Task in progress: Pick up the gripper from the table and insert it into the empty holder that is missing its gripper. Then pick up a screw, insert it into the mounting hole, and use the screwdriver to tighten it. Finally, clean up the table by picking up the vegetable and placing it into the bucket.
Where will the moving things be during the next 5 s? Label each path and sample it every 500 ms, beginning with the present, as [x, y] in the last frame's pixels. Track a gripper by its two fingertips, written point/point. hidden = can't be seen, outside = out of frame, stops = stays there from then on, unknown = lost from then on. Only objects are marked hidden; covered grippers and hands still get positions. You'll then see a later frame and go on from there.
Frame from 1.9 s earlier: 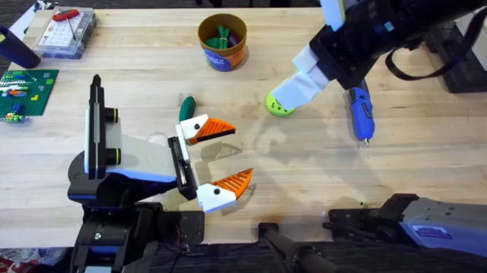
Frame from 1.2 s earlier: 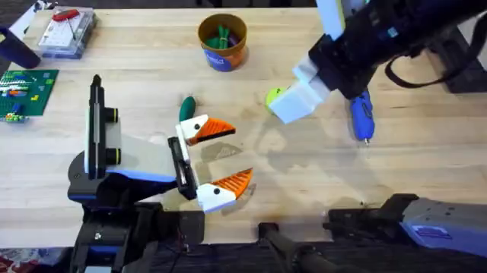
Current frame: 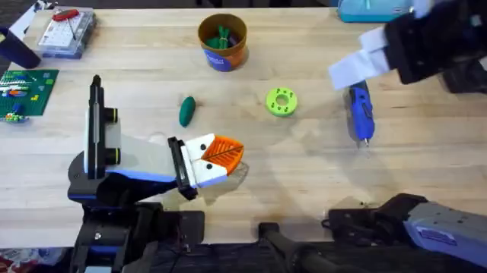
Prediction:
blue electric screwdriver: [361, 108] [361, 108] [361, 108] [361, 109] [361, 110] [361, 109] [363, 99] [393, 25] hidden hidden [247, 2]
right gripper: [340, 80]/[392, 58] [353, 83]/[404, 80] [347, 87]/[390, 91] [339, 94]/[375, 96] [337, 102]/[372, 102] [346, 102]/[370, 102] [349, 91]/[372, 91] outside outside outside outside

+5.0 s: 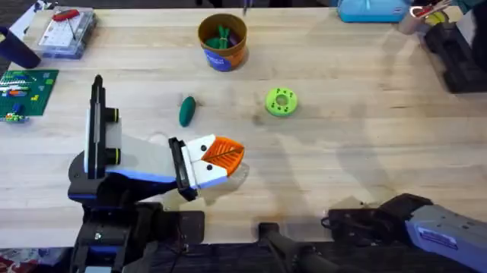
blue electric screwdriver: [247, 2] [223, 14] [203, 28] [193, 44] [181, 50] [170, 56] [163, 68] [164, 72] [166, 74] [171, 69] [170, 77]
right gripper: outside outside outside [167, 30]/[174, 9] [156, 48]/[163, 18] [149, 63]/[154, 32] [150, 90]/[153, 54] [153, 98]/[155, 61] [156, 100]/[157, 63] [161, 94]/[162, 58] [162, 103]/[162, 67]

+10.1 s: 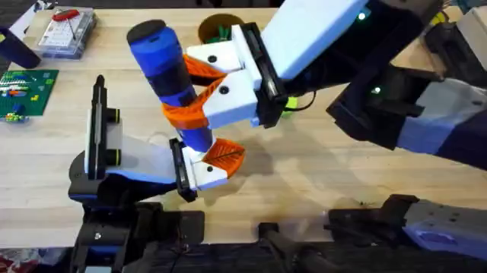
blue electric screwdriver: [170, 83] [174, 81] [177, 86] [178, 89] [177, 89] [166, 47] [226, 21] [308, 27] [358, 49] [358, 61] [358, 73]
left gripper: [244, 149]/[245, 151] [244, 149]/[245, 151] [244, 149]/[245, 151] [245, 150]/[246, 152] [245, 150]/[246, 152] [244, 150]/[245, 152] [244, 149]/[245, 152] [244, 147]/[244, 149] [240, 139]/[244, 145] [232, 128]/[245, 145] [225, 117]/[246, 145]
right gripper: [162, 108]/[161, 72] [164, 103]/[164, 69] [167, 111]/[167, 75] [169, 115]/[169, 79] [168, 115]/[167, 80] [131, 32]/[139, 13] outside outside [334, 54]/[353, 40] [333, 67]/[353, 51] [332, 80]/[354, 62]

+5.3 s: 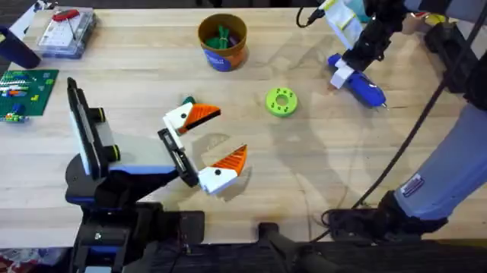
green toy cucumber: [187, 111] [187, 111] [187, 111] [187, 111] [185, 110] [180, 110] [180, 110] [180, 110] hidden [173, 98] hidden
left gripper: [221, 111]/[247, 145] [189, 93]/[225, 115] [171, 91]/[212, 104] [162, 99]/[203, 105] [161, 105]/[195, 108] [170, 108]/[189, 112] [170, 108]/[188, 112] [170, 108]/[188, 112] [166, 103]/[185, 106] [159, 96]/[180, 98] [153, 92]/[178, 93]
right gripper: [331, 88]/[354, 69] [357, 56]/[389, 31] [365, 60]/[403, 32] [361, 88]/[404, 60] [357, 105]/[402, 78] [353, 105]/[398, 79] [352, 105]/[396, 79] [352, 105]/[396, 79] [350, 103]/[395, 80] [348, 99]/[393, 81] [350, 95]/[394, 82]

